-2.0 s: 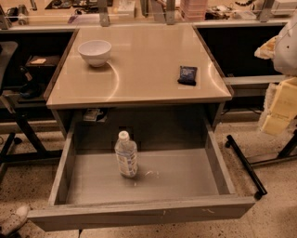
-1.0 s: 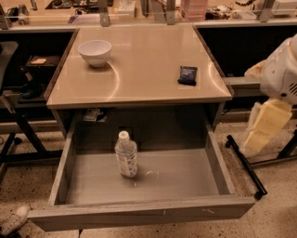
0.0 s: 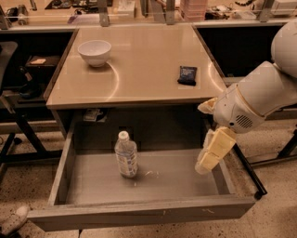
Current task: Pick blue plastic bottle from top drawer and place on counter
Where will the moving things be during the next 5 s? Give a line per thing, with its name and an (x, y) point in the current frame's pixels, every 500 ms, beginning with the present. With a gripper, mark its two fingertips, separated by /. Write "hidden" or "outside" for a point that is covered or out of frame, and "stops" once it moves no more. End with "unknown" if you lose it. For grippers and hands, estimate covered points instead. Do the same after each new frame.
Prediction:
robot gripper: (200, 171)/(198, 108) (178, 176)/(184, 114) (164, 172)/(173, 113) (154, 168)/(164, 112) (140, 168)/(154, 113) (133, 168)/(148, 115) (127, 168)/(144, 116) (124, 168)/(143, 116) (120, 172)/(142, 120) (119, 173)/(140, 122) (117, 174)/(138, 125)

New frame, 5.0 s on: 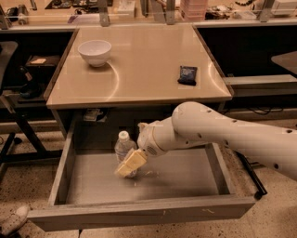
clear plastic bottle: (127, 156) (127, 156) (127, 156) (126, 150) (125, 145) (126, 134) (131, 111) (136, 91) (137, 79) (135, 72) (136, 58)
robot gripper: (117, 174)/(138, 125) (116, 172)/(134, 130) (118, 162)/(126, 141) (117, 156)/(125, 136) (117, 150)/(124, 131) (118, 138)/(124, 120) (122, 114)/(129, 96) (127, 95)/(133, 76) (128, 83)/(134, 65) (127, 75)/(133, 57) (129, 60)/(134, 43)

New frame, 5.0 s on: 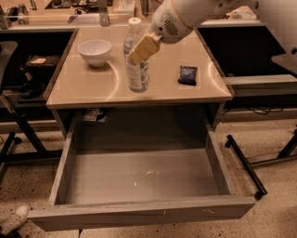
clear plastic bottle: (136, 58) (138, 48) (138, 45) (139, 47) (140, 50) (141, 51) stops
robot gripper: (129, 60)/(134, 43) (131, 50)/(136, 35) (131, 46)/(136, 31) (133, 48)/(137, 34) (133, 50)/(138, 36) (134, 52)/(138, 38) (134, 53)/(139, 40) (134, 54)/(143, 35) (134, 55)/(147, 30) (134, 55)/(149, 26) (133, 54)/(149, 24)

